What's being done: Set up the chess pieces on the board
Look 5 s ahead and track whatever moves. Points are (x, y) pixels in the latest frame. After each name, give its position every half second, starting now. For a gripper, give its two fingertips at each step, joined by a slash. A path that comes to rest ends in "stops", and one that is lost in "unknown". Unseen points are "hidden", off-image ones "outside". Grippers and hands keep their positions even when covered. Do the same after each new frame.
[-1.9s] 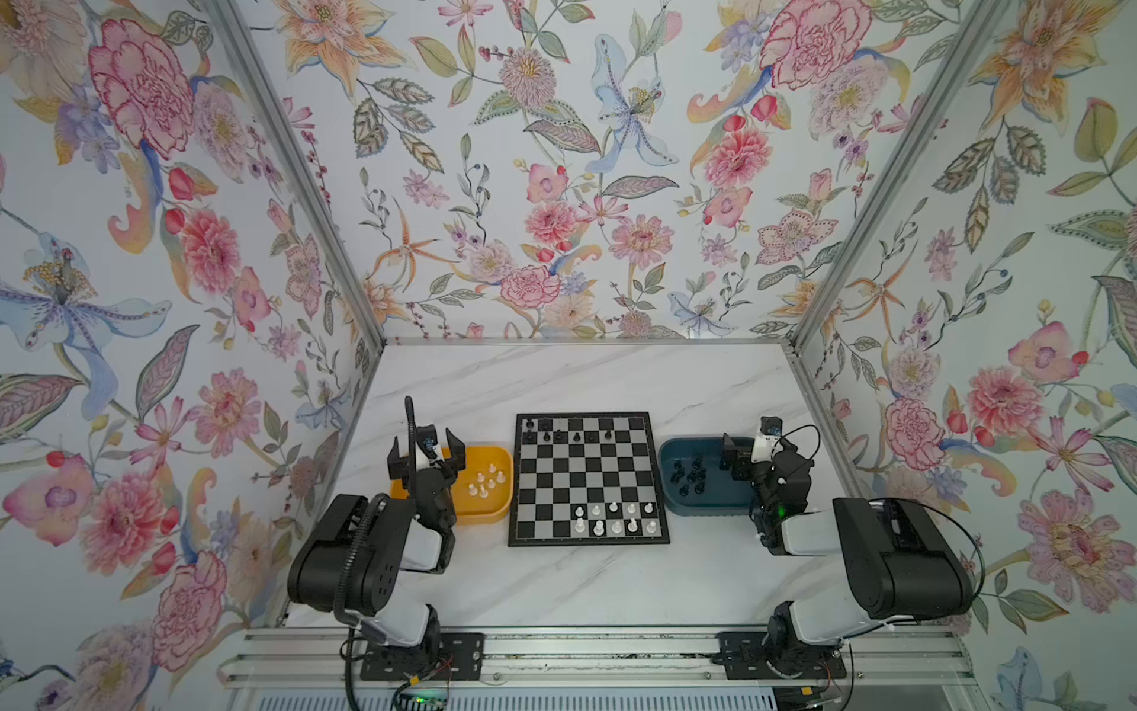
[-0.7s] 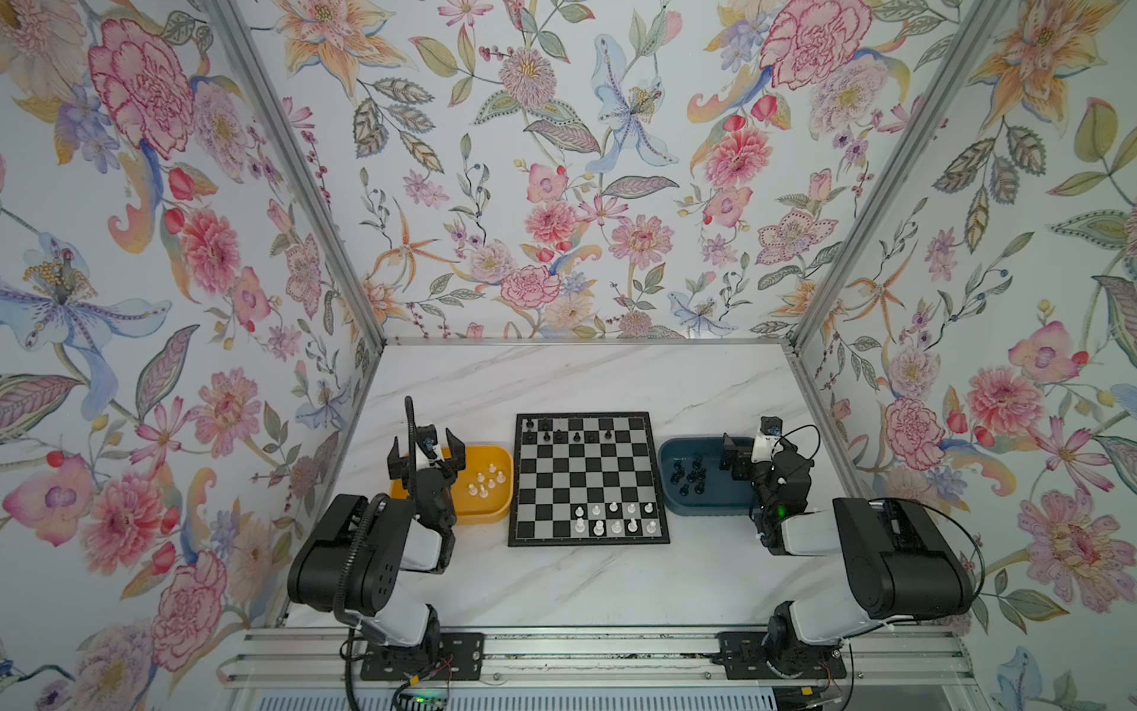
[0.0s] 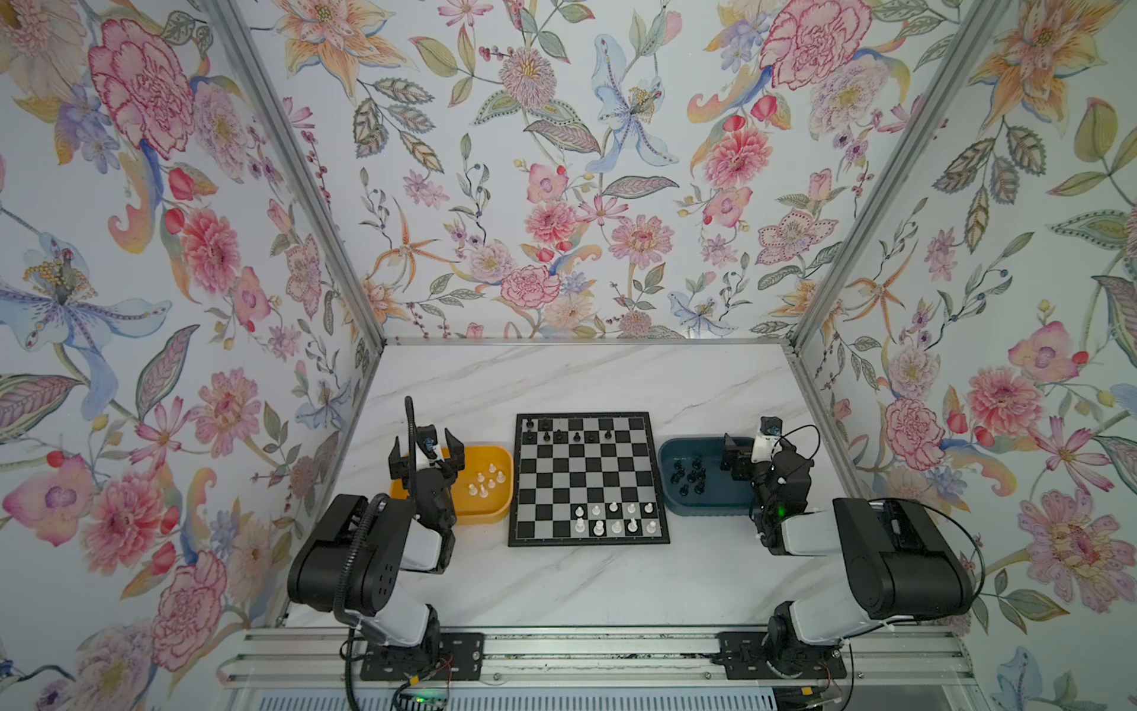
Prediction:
robot's left gripper: (399, 439)/(444, 431) (395, 401)/(441, 395) (434, 355)/(476, 360) (449, 345)/(489, 351) (460, 343)/(498, 349) stops
robot's right gripper: (726, 436)/(768, 437) (739, 404)/(783, 407) (725, 406)/(762, 409) (707, 441)/(736, 444) (708, 454)/(726, 458) (704, 466)/(716, 469) (701, 469)/(713, 472) stops

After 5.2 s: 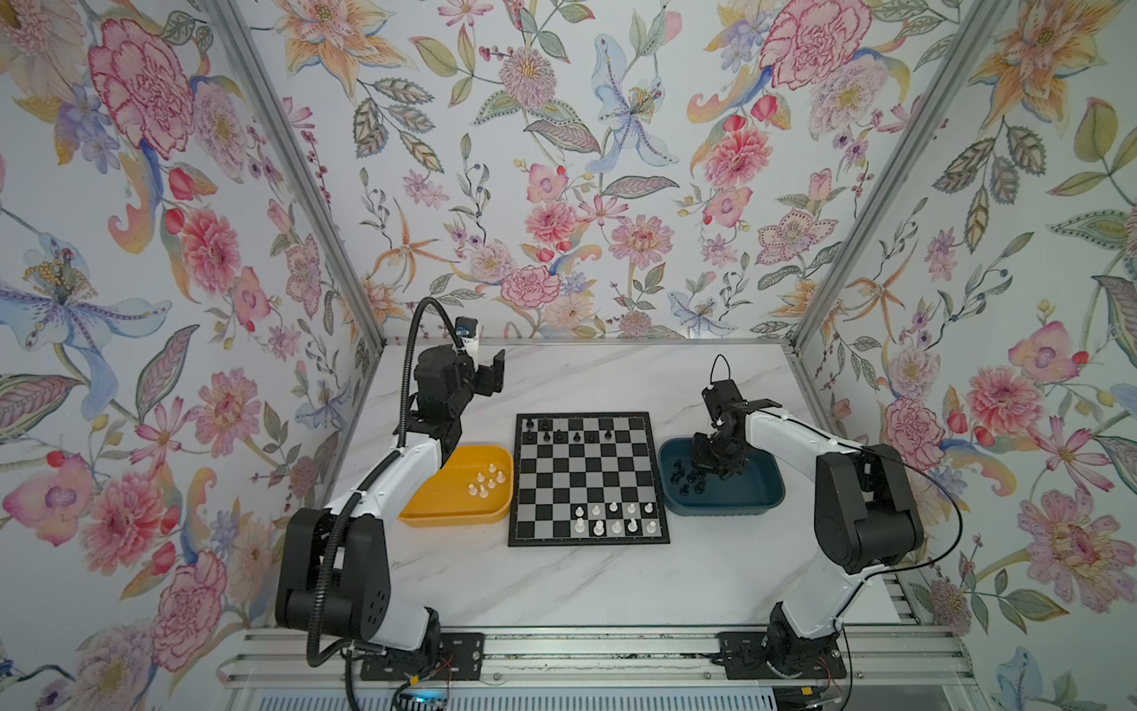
black chess bishop: (700, 473) (702, 469) (701, 448) (668, 428) (616, 416) (584, 412) (571, 416) stops
robot's right gripper: (701, 469)/(704, 470) (705, 469)/(709, 470) (711, 451)/(715, 452) (660, 410)/(663, 411) (608, 403)/(611, 403) (581, 409)/(584, 409) (566, 411)/(569, 411) stops

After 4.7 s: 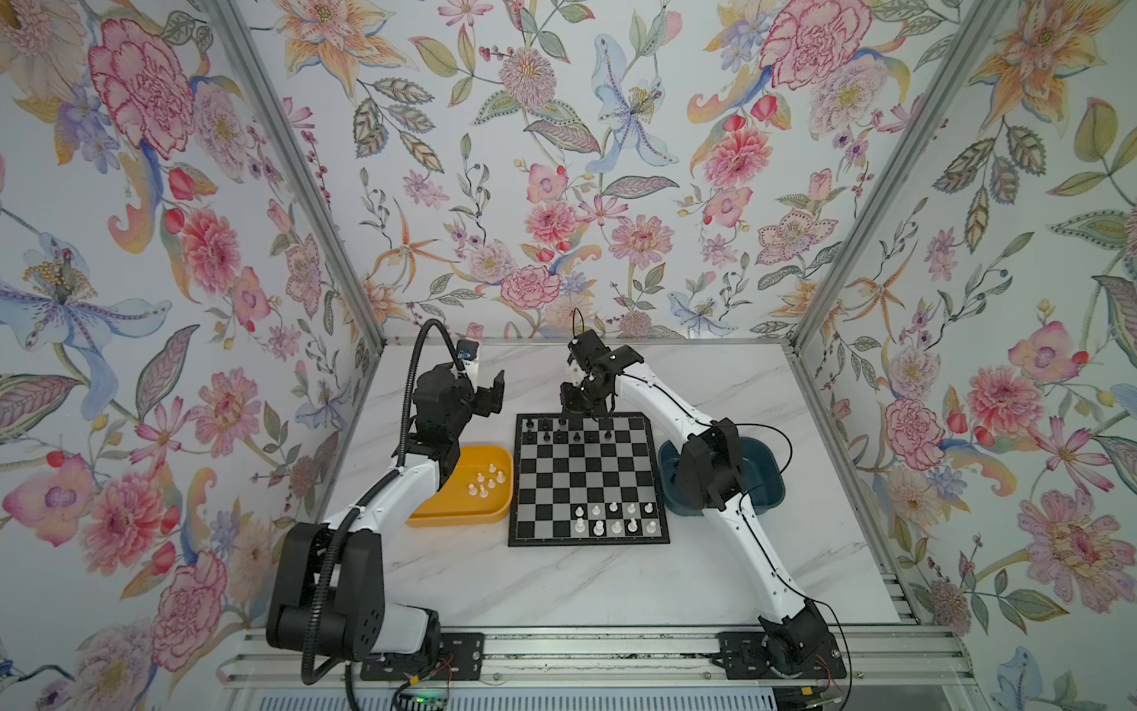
robot's right gripper: (562, 416)/(565, 416) (561, 417)/(567, 417) (559, 417)/(568, 418) (555, 418)/(567, 419) (574, 396)/(588, 397) (659, 403)/(669, 404) (683, 449)/(689, 450) (678, 457)/(684, 458) stops

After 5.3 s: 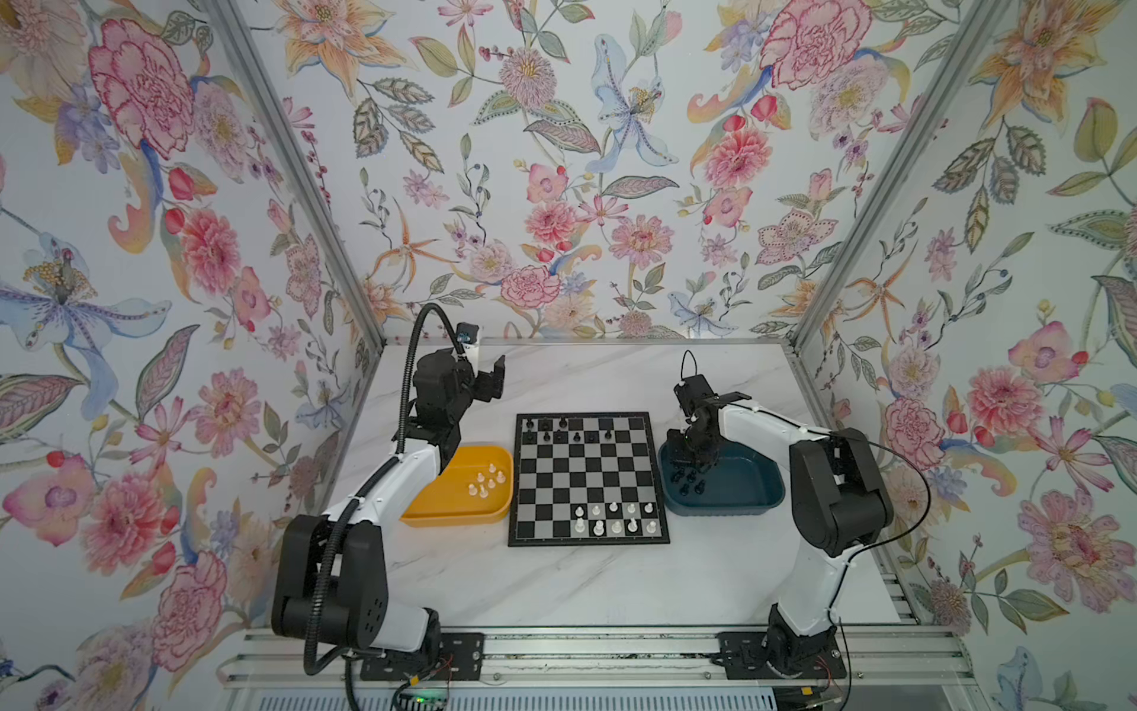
black chess pawn: (679, 466) (679, 466) (677, 460) (674, 441) (647, 424) (630, 427) (624, 431) stops
robot's right gripper: (676, 463)/(680, 463) (677, 461)/(680, 462) (679, 460)/(682, 460) (681, 442)/(684, 442) (648, 420)/(651, 420) (627, 421)/(630, 421) (623, 429)/(625, 428) (622, 430)/(624, 430) (622, 433)/(624, 432) (617, 435)/(627, 434) (622, 421)/(633, 421)

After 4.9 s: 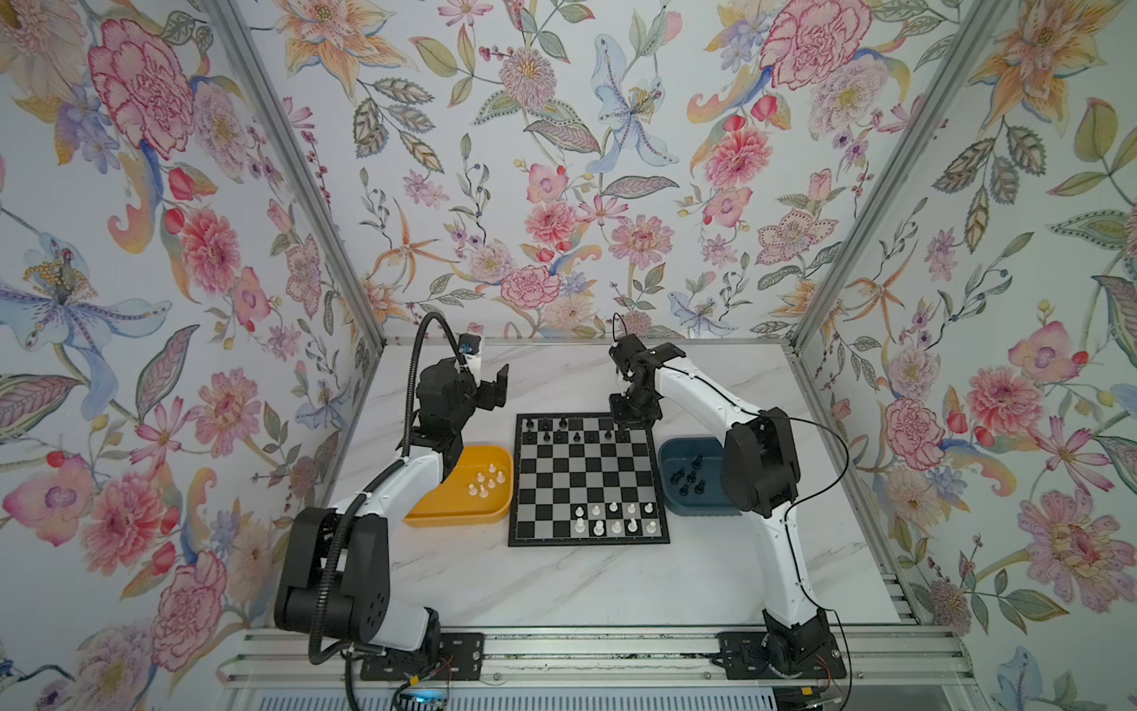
black chess pawn: (686, 471) (686, 471) (686, 471) (686, 471) (686, 471) (686, 471) (686, 471) (685, 470) (684, 454) (669, 428) (647, 423)
robot's right gripper: (619, 428)/(631, 427) (669, 408)/(679, 408) (679, 451)/(686, 452) (680, 459)/(687, 460) (679, 463)/(685, 463) (679, 467)/(686, 468) (679, 470)/(685, 471) (680, 471)/(683, 471) (683, 459)/(686, 459) (672, 419)/(675, 420) (641, 421)/(643, 420)

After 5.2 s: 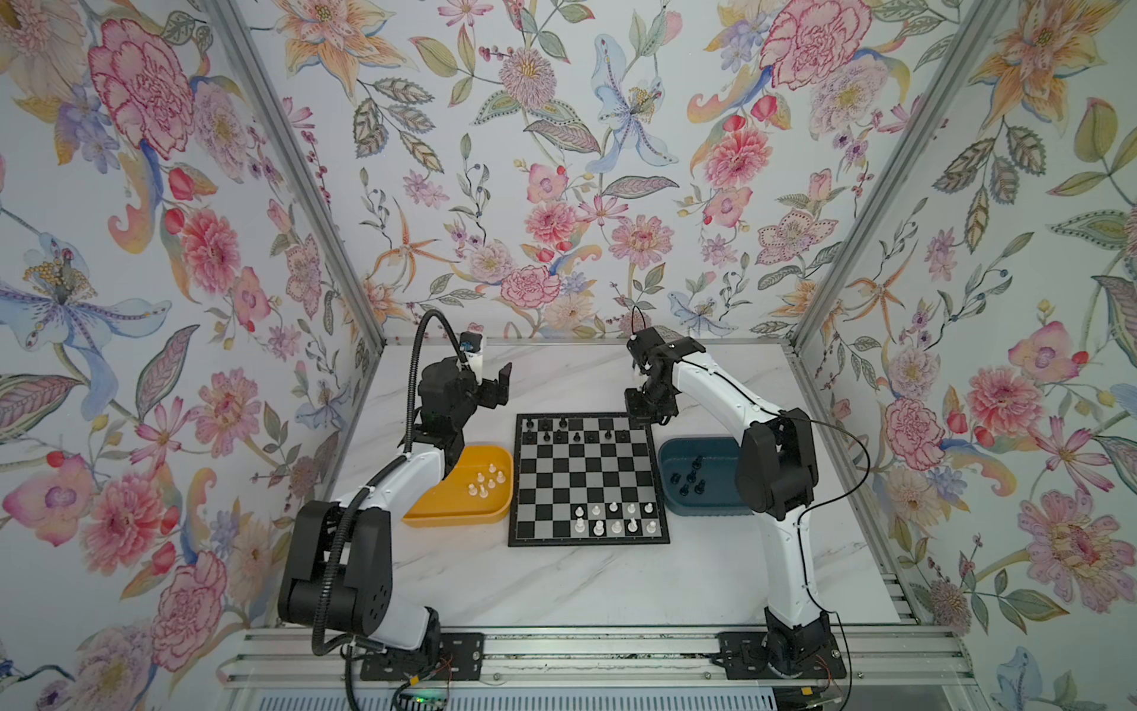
robot's left gripper: (473, 356)/(511, 365) (473, 356)/(511, 365) (475, 358)/(513, 368) (475, 358)/(513, 368) (475, 358)/(513, 368) (475, 359)/(512, 369) (464, 345)/(503, 352) (452, 365)/(490, 366) (464, 409)/(493, 410) (481, 458)/(503, 459) (490, 464)/(507, 465)
robot's right gripper: (638, 423)/(640, 423) (636, 429)/(639, 429) (638, 432)/(640, 432) (635, 434)/(641, 434) (633, 435)/(644, 434) (636, 419)/(650, 418) (653, 387)/(670, 387) (668, 372)/(685, 374) (667, 374)/(681, 376) stops

